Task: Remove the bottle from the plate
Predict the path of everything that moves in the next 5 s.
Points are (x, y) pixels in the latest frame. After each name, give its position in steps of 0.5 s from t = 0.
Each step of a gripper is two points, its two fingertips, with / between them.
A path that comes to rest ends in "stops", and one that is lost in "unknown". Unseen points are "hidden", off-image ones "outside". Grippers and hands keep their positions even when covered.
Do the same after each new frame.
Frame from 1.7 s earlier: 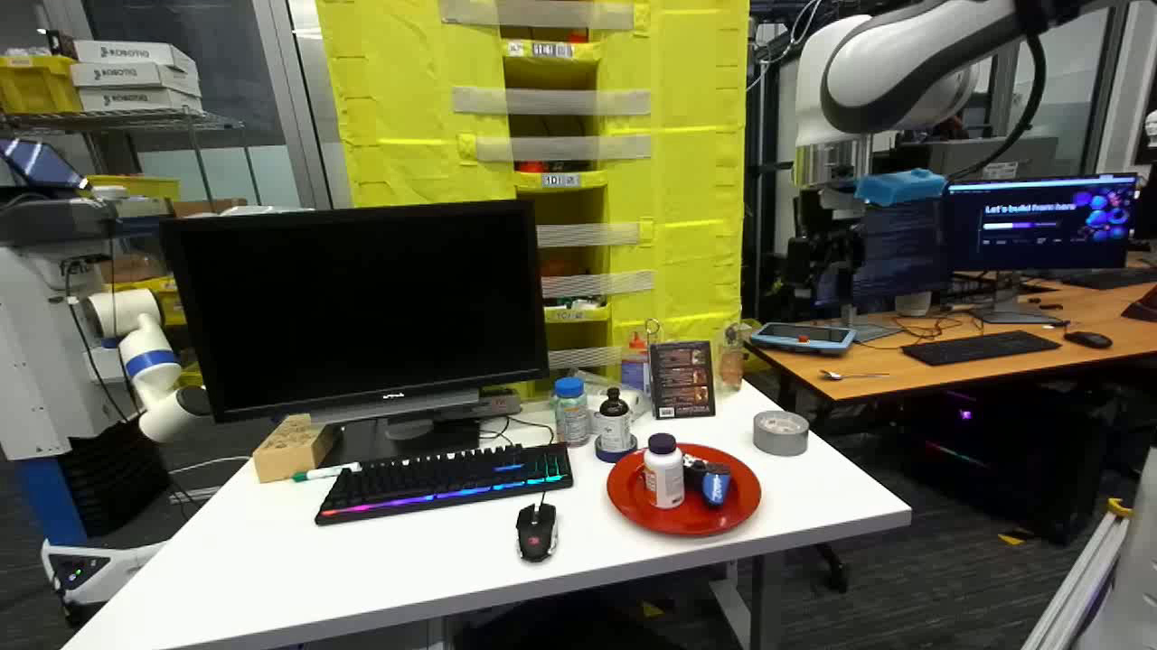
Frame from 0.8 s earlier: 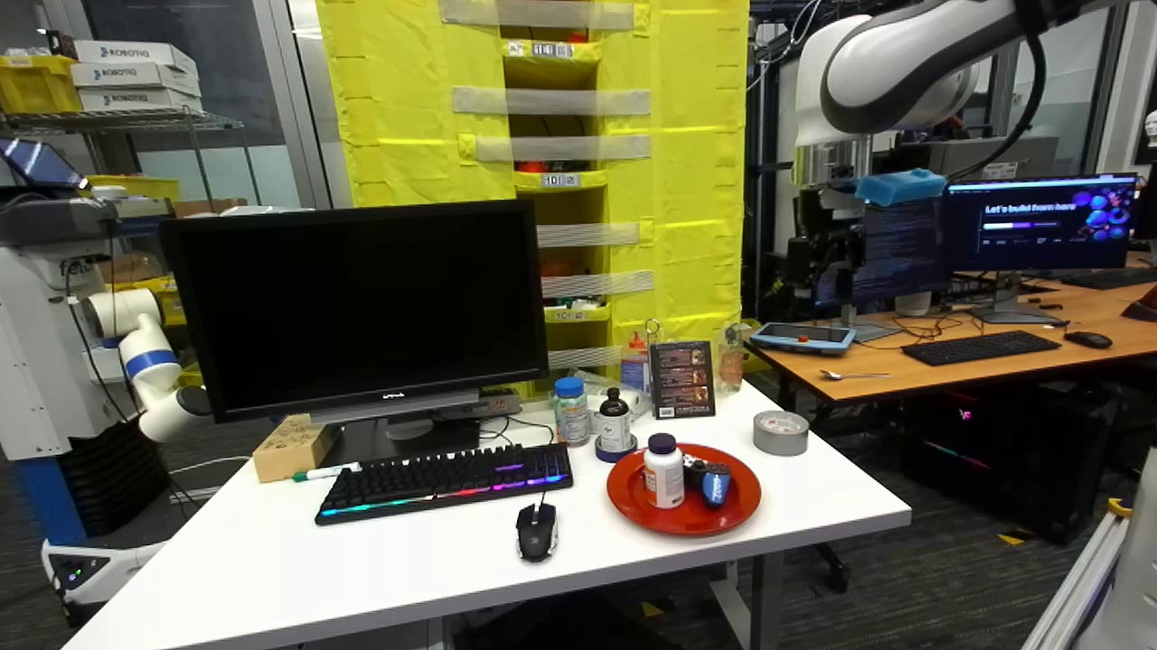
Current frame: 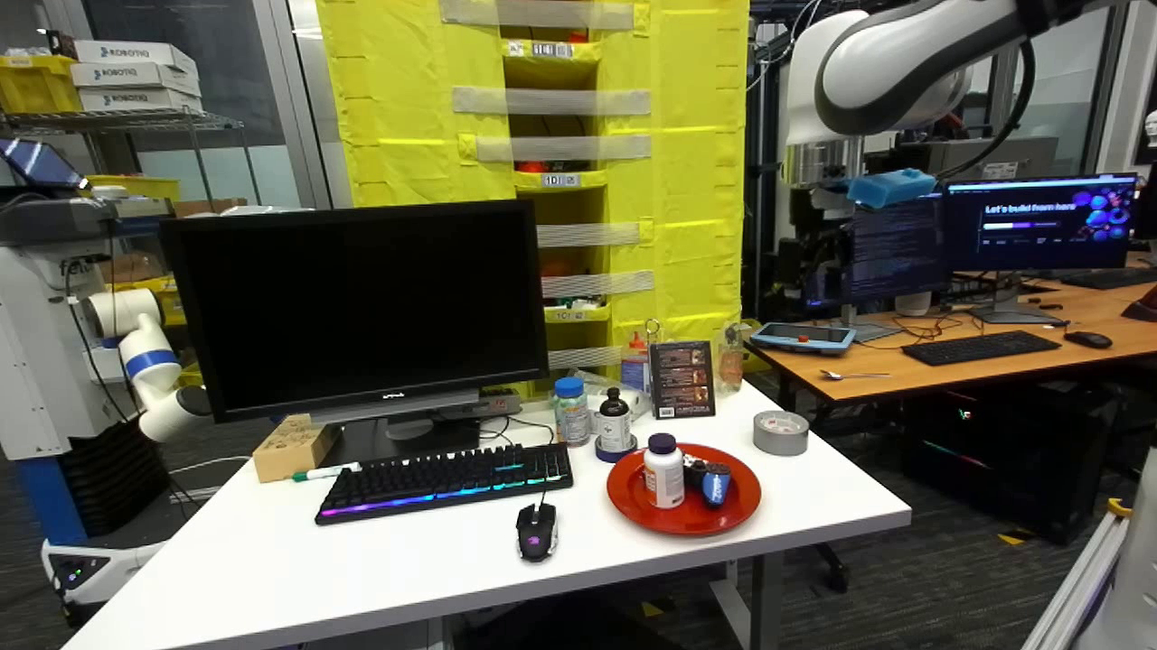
gripper: (830, 302)/(796, 317) (806, 301)/(777, 320) (768, 294)/(747, 323) (738, 328)/(721, 358) (727, 359)/(713, 391) (717, 352)/(704, 384) (690, 382)/(674, 416) (682, 406)/(664, 442) (676, 410)/(658, 445) stops

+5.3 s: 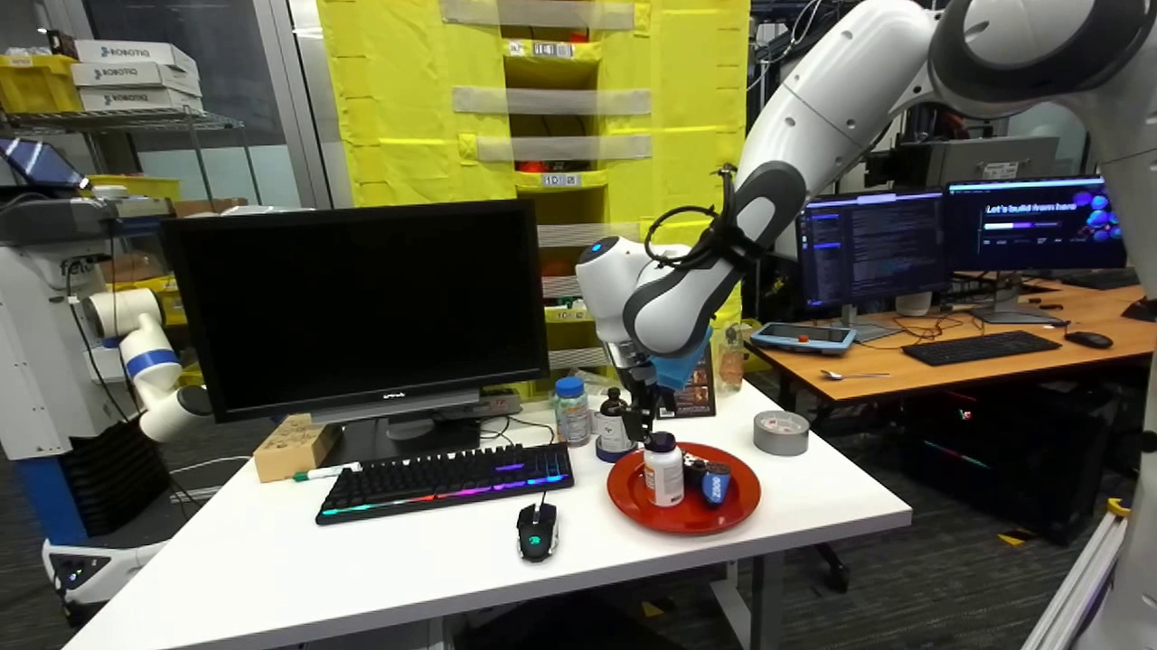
white pill bottle with dark blue cap: (663, 471) (663, 471) (662, 474) (658, 480) (658, 480) (658, 480) (669, 478) (679, 477) (674, 459) (678, 383) (707, 363)
gripper: (672, 412)/(653, 447) (672, 413)/(653, 449) (656, 442)/(635, 477) (642, 456)/(632, 472) (644, 448)/(631, 465) (645, 437)/(619, 471) (681, 461)/(653, 498) (693, 462)/(669, 490) (684, 445)/(662, 470) (688, 373)/(668, 396) (720, 356)/(697, 372)

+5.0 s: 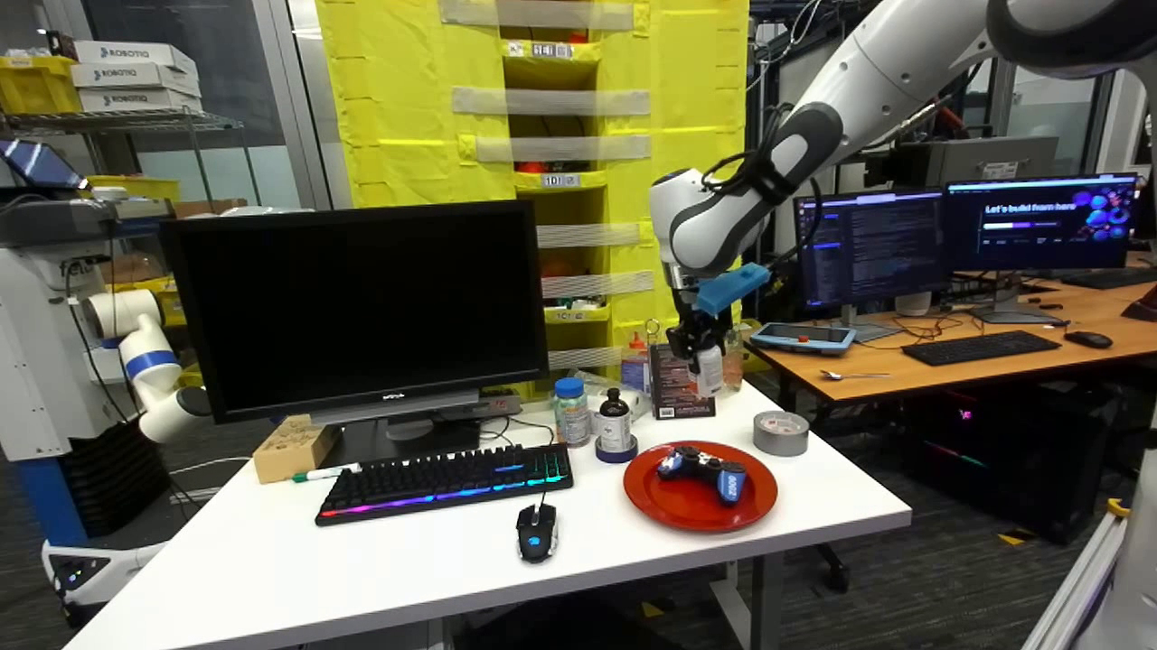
white pill bottle with dark blue cap: (707, 363) (729, 382) (724, 404) (703, 426) (675, 425) (676, 375) (674, 355) (686, 359) (692, 379) (679, 407) (671, 419)
gripper: (720, 356)/(697, 372) (749, 377)/(722, 387) (755, 399)/(725, 405) (715, 422)/(686, 431) (693, 427)/(664, 437) (692, 367)/(663, 377) (689, 346)/(662, 355) (703, 352)/(677, 361) (708, 374)/(683, 384) (695, 400)/(672, 411) (687, 408)/(661, 421)

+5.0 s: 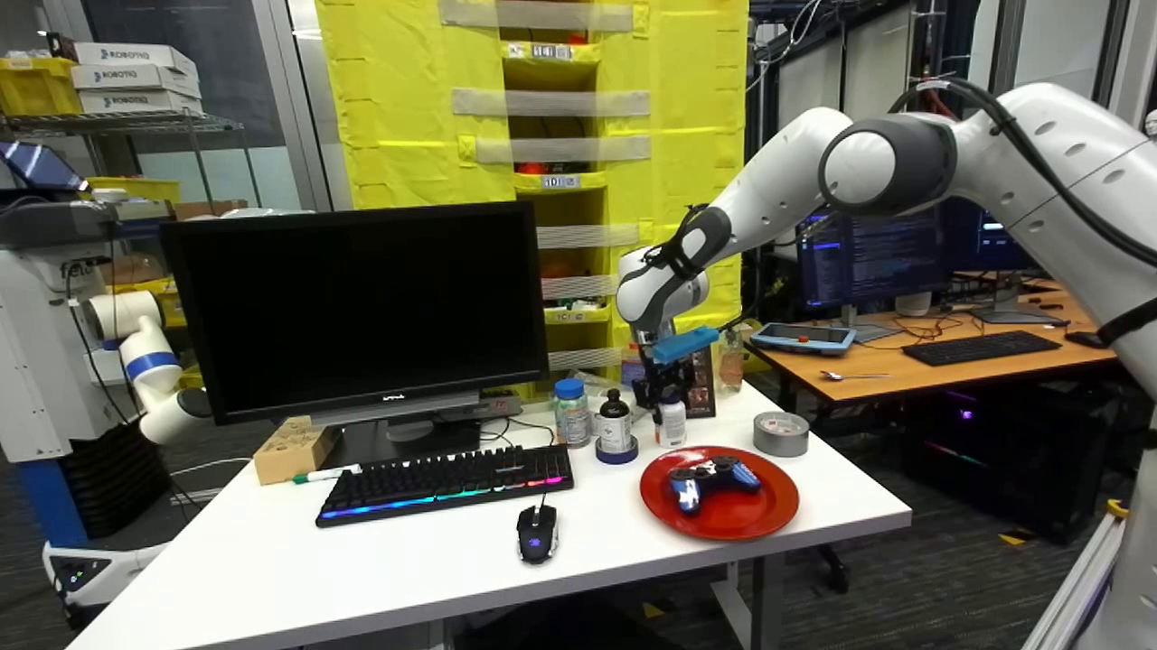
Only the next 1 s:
gripper: (687, 408)/(661, 421) (677, 378)/(646, 395) (672, 310)/(638, 328)

